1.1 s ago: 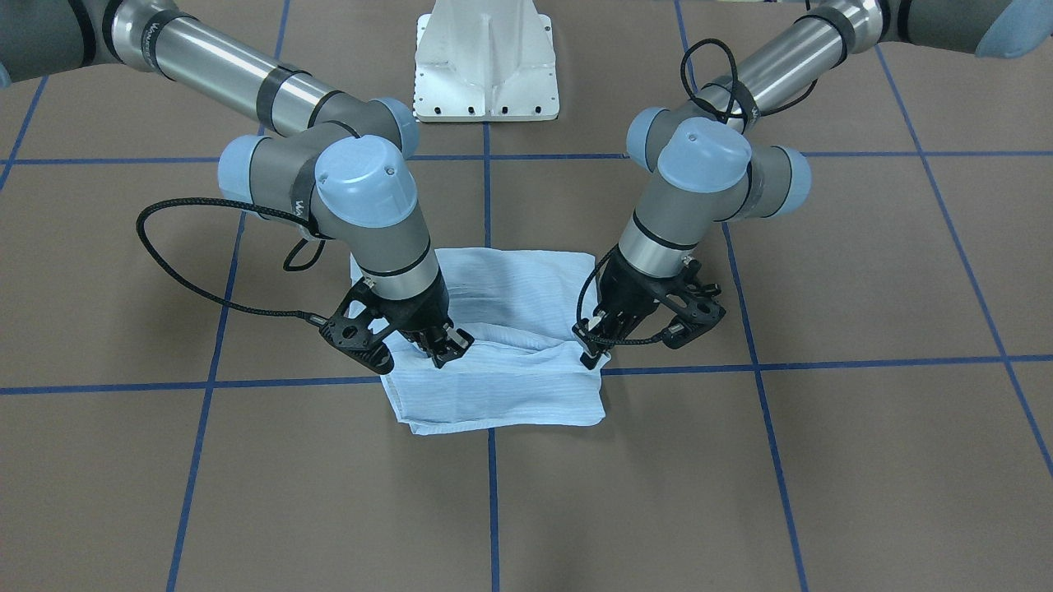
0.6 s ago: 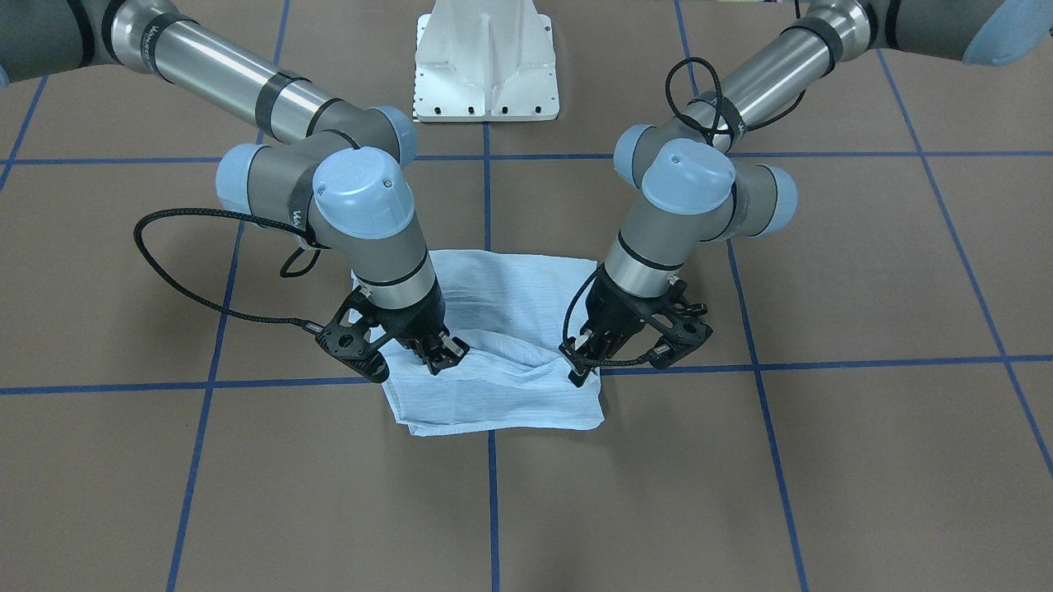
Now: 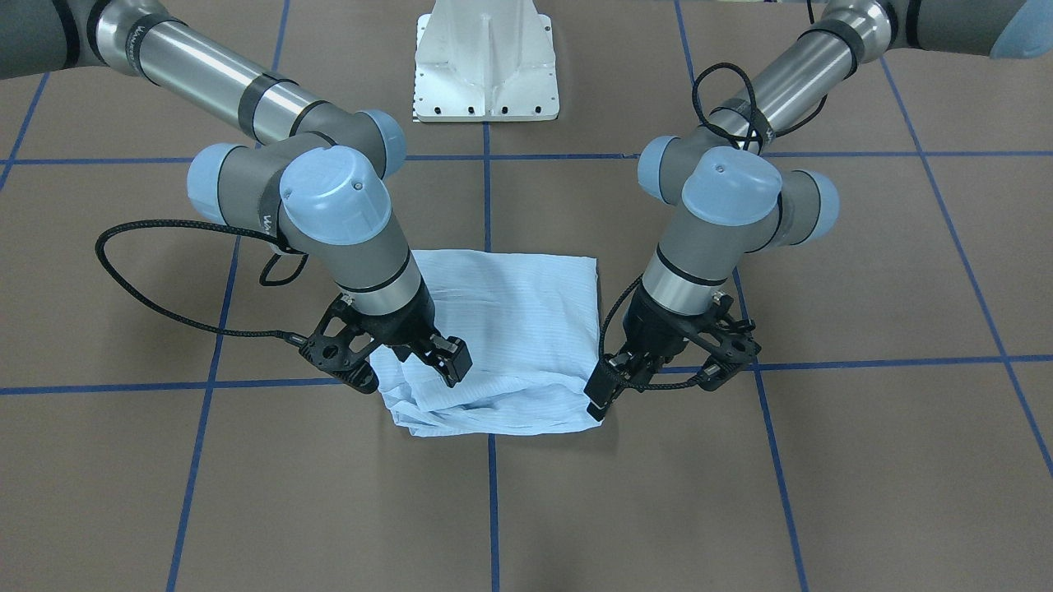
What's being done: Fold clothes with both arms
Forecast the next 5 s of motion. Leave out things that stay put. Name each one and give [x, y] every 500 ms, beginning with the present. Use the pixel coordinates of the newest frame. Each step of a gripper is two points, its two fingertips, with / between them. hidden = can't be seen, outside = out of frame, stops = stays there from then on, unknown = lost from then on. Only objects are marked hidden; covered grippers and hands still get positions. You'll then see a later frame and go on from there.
robot's left gripper: [632, 390]/[594, 414] [702, 374]/[656, 394] [836, 327]/[779, 328] [1044, 305]/[964, 293] outside outside outside outside outside stops
robot's right gripper: [452, 381]/[411, 360] [460, 371]/[400, 351] [330, 354]/[257, 350] [107, 338]/[20, 348] outside outside outside outside outside outside outside

